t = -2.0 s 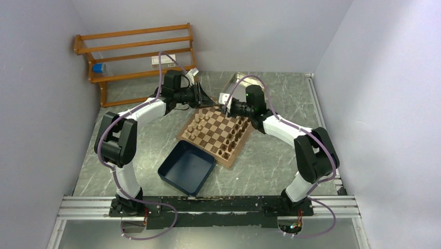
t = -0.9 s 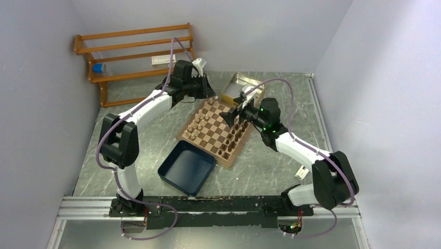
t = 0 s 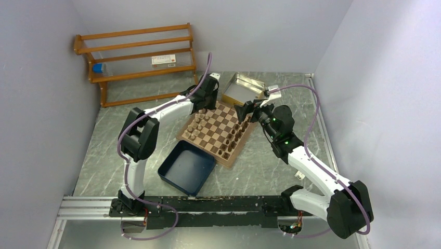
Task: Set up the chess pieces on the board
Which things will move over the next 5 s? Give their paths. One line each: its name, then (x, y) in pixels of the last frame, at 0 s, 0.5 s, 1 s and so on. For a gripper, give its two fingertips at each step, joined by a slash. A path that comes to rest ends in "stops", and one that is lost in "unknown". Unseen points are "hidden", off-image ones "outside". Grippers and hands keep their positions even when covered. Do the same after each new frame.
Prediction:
robot's left gripper: (214, 105)/(215, 105) (212, 109)/(213, 110) (212, 110)/(214, 111) (212, 112)/(213, 112) (212, 111)/(213, 112) (211, 111)/(213, 112) (209, 111)/(214, 113) (212, 105)/(218, 107) (189, 87)/(205, 88) (187, 98)/(201, 100) (199, 101)/(207, 101)
robot's right gripper: (235, 104)/(254, 100) (236, 104)/(254, 100) (236, 105)/(254, 100) (236, 105)/(254, 100) (236, 105)/(254, 100) (235, 106)/(254, 101) (235, 106)/(254, 101) (236, 105)/(255, 101) (234, 102)/(253, 101) (230, 96)/(245, 94) (231, 100)/(246, 97)

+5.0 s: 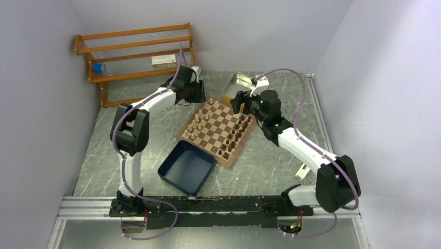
robot's left gripper: (200, 101)/(207, 101) (204, 99)/(212, 100) (205, 102)/(214, 103) (206, 104)/(215, 104) (207, 105)/(215, 105) (207, 105)/(215, 105) (208, 105)/(216, 105) (205, 94)/(215, 94) (187, 90)/(204, 92) (179, 125)/(194, 127) (180, 126)/(195, 130)
robot's right gripper: (231, 100)/(246, 97) (230, 101)/(246, 97) (231, 101)/(247, 98) (231, 101)/(247, 98) (231, 101)/(247, 98) (231, 101)/(247, 98) (231, 101)/(247, 98) (232, 100)/(251, 97) (231, 87)/(250, 87) (244, 89)/(250, 87) (248, 89)/(254, 87)

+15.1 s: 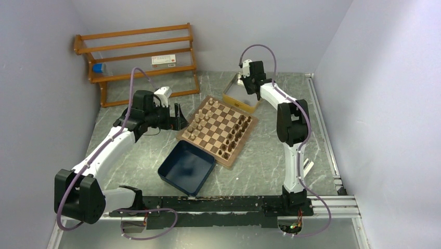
robot's right gripper: (249, 89)/(250, 89) (245, 88)/(247, 88) (226, 104)/(227, 104) (219, 107)/(220, 106) stops

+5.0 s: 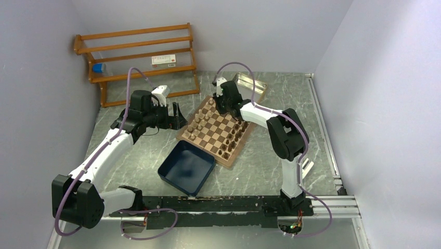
robot's left gripper: (171, 120)/(187, 122) (171, 120)/(187, 122) (171, 120)/(187, 122) (171, 120)/(187, 122) (171, 120)/(187, 122) (171, 120)/(187, 122) (169, 120)/(186, 121) (158, 121)/(176, 121) (151, 115)/(170, 111) (151, 121)/(171, 119) (153, 122)/(172, 120)
robot's right gripper: (216, 108)/(218, 107) (213, 107)/(215, 106) (212, 106)/(214, 105) (212, 107)/(213, 106) (211, 107)/(214, 106) (211, 105)/(214, 103) (219, 91)/(224, 89) (234, 88)/(240, 88) (238, 81)/(243, 83) (249, 85)/(255, 87) (241, 82)/(247, 84)

